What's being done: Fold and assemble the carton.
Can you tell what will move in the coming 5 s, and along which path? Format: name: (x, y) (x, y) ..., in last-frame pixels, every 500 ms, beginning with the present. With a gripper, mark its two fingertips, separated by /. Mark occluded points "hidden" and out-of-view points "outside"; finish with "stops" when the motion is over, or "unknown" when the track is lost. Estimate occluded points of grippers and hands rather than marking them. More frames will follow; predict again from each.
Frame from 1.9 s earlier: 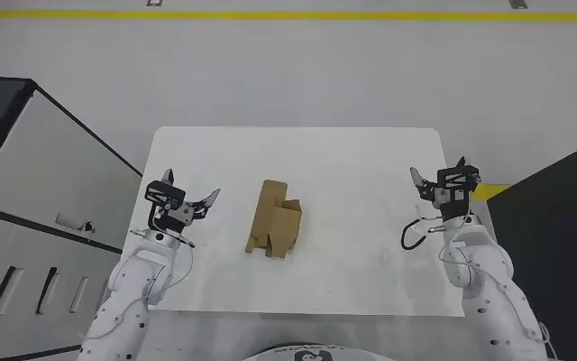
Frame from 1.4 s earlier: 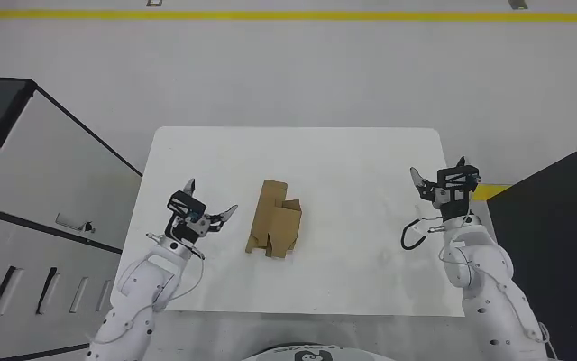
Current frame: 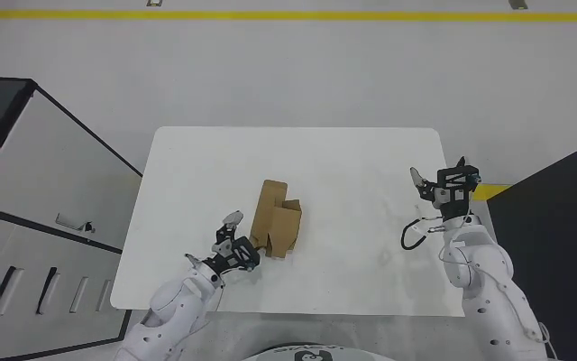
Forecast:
brown cardboard carton: (274, 219) (274, 219) (274, 219) (275, 217) (276, 216) (277, 213) (283, 213) (291, 217) (294, 216) (302, 219) (315, 224)
robot's left gripper: (235, 210)/(263, 248) (243, 215)/(266, 255) (248, 217)/(269, 254) (257, 224)/(268, 244) (259, 225)/(271, 244) (263, 224)/(268, 231) (266, 216)/(266, 217) (272, 214)/(273, 214) (278, 211)/(279, 211) (287, 211)/(287, 211) (293, 211)/(293, 211)
robot's right gripper: (406, 170)/(465, 161) (406, 170)/(465, 161) (406, 170)/(465, 161) (406, 170)/(465, 161) (406, 170)/(465, 161) (406, 170)/(465, 161) (406, 170)/(465, 161) (406, 170)/(465, 161) (387, 198)/(425, 163) (376, 219)/(394, 182) (378, 211)/(371, 189)

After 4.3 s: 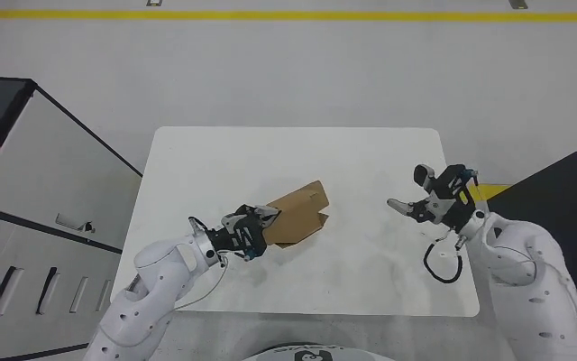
brown cardboard carton: (294, 216) (315, 225) (316, 223) (318, 222) (319, 224) (320, 226) (321, 229) (322, 232) (326, 228) (334, 220) (342, 213)
robot's left gripper: (277, 208)/(277, 209) (294, 213)/(294, 213) (294, 210)/(294, 211) (298, 210)/(298, 210) (301, 213)/(301, 213) (300, 210)/(300, 211) (302, 215)/(302, 215) (301, 217)/(302, 217) (303, 218)/(303, 219) (293, 190)/(307, 230) (262, 167)/(293, 228)
robot's right gripper: (384, 205)/(418, 169) (377, 211)/(371, 189) (388, 201)/(362, 197) (388, 196)/(355, 205) (378, 194)/(345, 214) (369, 208)/(342, 225) (348, 226)/(332, 228) (330, 232)/(325, 231) (325, 234)/(324, 234) (331, 228)/(331, 228) (354, 209)/(353, 210)

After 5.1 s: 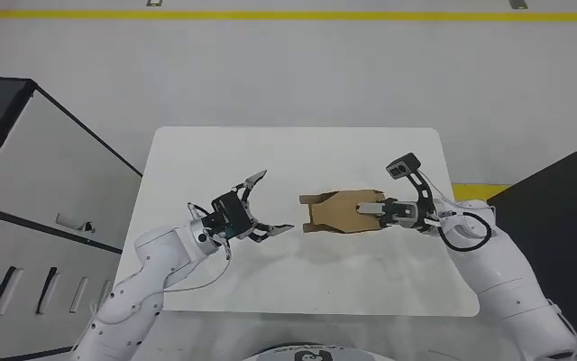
brown cardboard carton: (343, 211) (344, 205) (345, 199) (344, 198) (344, 197) (344, 195) (343, 196) (348, 195) (350, 199) (352, 200) (350, 206)
robot's left gripper: (262, 167)/(293, 228) (276, 177)/(299, 240) (286, 179)/(308, 248) (314, 197)/(325, 265) (324, 203)/(331, 265) (332, 211)/(336, 261) (343, 217)/(344, 266) (326, 199)/(331, 248) (319, 196)/(325, 243) (319, 214)/(319, 215) (314, 204)/(314, 204)
robot's right gripper: (354, 210)/(353, 210) (358, 202)/(358, 203) (355, 195)/(355, 196) (355, 192)/(354, 193) (353, 194)/(352, 194) (352, 187)/(352, 188) (350, 186)/(349, 186) (356, 189)/(355, 189) (359, 198)/(359, 198) stops

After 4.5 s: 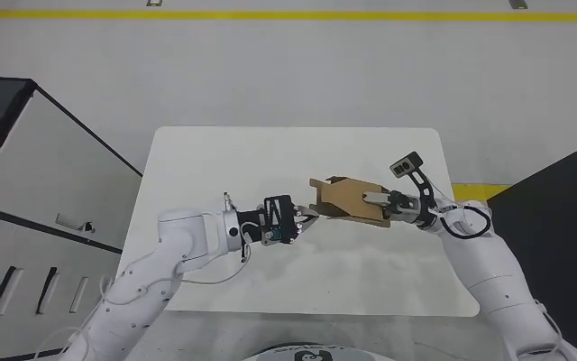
brown cardboard carton: (352, 200) (350, 206) (348, 211) (347, 213) (347, 215) (346, 220) (344, 224) (343, 223) (347, 216) (348, 209) (349, 203)
robot's left gripper: (319, 214)/(319, 215) (314, 204)/(314, 204) (324, 210)/(324, 211) (337, 218)/(337, 219) (319, 206)/(319, 207) (317, 201)/(317, 201) (318, 198)/(318, 199) (325, 202)/(325, 203) (316, 191)/(316, 192) (317, 206)/(317, 207) (331, 216)/(331, 217)
robot's right gripper: (360, 199)/(360, 199) (357, 201)/(357, 201) (354, 207)/(353, 207) (346, 212)/(346, 212) (356, 209)/(356, 210) (352, 217)/(352, 217) (350, 225)/(350, 225) (346, 230)/(346, 230) (353, 217)/(353, 218) (360, 202)/(360, 203) (358, 198)/(357, 198)

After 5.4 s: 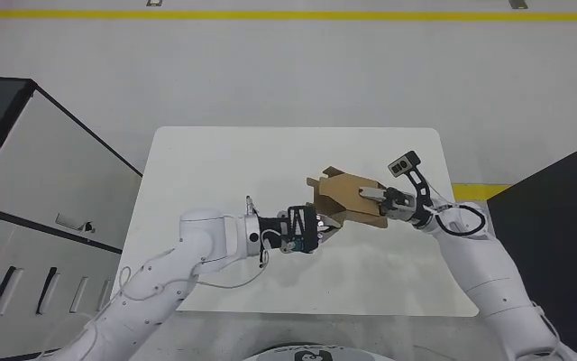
brown cardboard carton: (349, 199) (348, 196) (356, 204) (360, 209) (360, 211) (358, 208) (354, 212) (355, 212) (362, 206) (363, 198) (361, 201)
robot's left gripper: (341, 225)/(341, 226) (357, 233)/(357, 234) (321, 205)/(321, 205) (314, 206)/(315, 206) (331, 214)/(331, 215) (337, 219)/(337, 220) (339, 223)/(339, 224) (342, 223)/(342, 223) (332, 211)/(333, 211) (340, 220)/(340, 221) (347, 217)/(347, 218)
robot's right gripper: (356, 194)/(356, 194) (356, 195)/(355, 195) (367, 200)/(367, 200) (369, 213)/(369, 213) (366, 208)/(366, 209) (362, 203)/(361, 204) (358, 208)/(357, 209) (354, 213)/(354, 213) (371, 202)/(371, 202) (371, 190)/(371, 190) (368, 197)/(367, 197)

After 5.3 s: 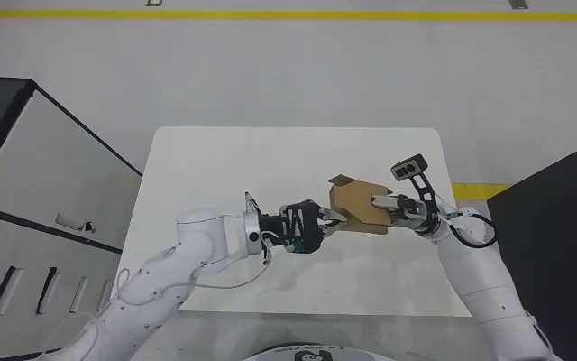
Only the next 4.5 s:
robot's left gripper: (347, 217)/(347, 218) (350, 218)/(350, 219) (352, 222)/(352, 223) (350, 219)/(350, 220) (352, 223)/(352, 224) (345, 220)/(345, 220) (348, 215)/(348, 216) (324, 196)/(324, 197) (320, 190)/(320, 190) (330, 197)/(330, 198)
robot's right gripper: (367, 202)/(367, 202) (364, 204)/(363, 204) (363, 203)/(363, 203) (362, 205)/(361, 205) (360, 207)/(360, 207) (356, 210)/(356, 210) (358, 209)/(357, 209) (364, 203)/(364, 203) (363, 200)/(362, 201) (358, 203)/(357, 203)

